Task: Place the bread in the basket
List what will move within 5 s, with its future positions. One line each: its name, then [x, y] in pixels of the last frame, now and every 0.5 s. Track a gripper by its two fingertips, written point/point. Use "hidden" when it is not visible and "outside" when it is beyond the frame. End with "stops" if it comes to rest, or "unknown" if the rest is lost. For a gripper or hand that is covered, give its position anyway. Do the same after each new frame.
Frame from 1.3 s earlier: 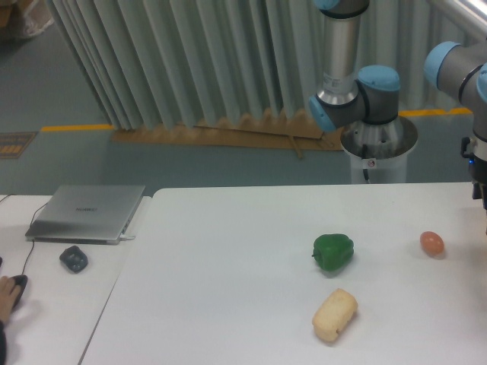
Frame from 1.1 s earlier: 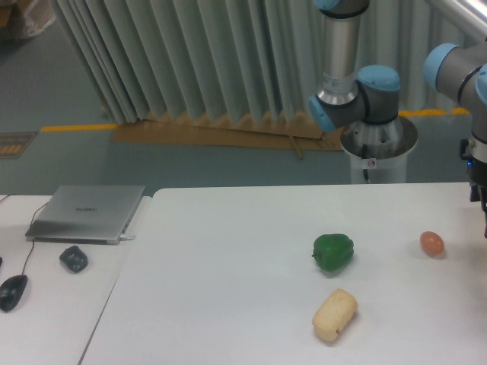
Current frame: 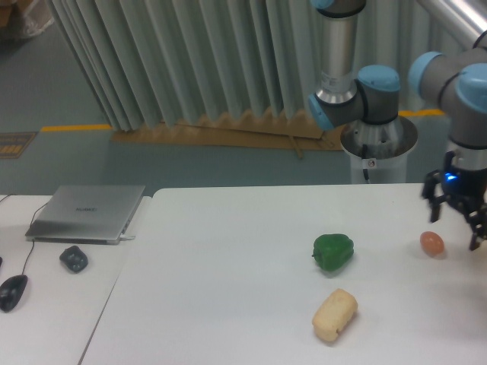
pale bread loaf: [335, 315] [335, 315] [335, 315] [335, 315] [336, 316] [348, 313] [379, 292] hidden hidden hidden hidden
gripper: [475, 246]/[438, 219] [375, 278]/[331, 270] [345, 290]/[308, 279] [353, 306]/[317, 294] [354, 308]/[339, 302] [349, 301]/[348, 301] [417, 268]/[415, 268] outside outside outside outside

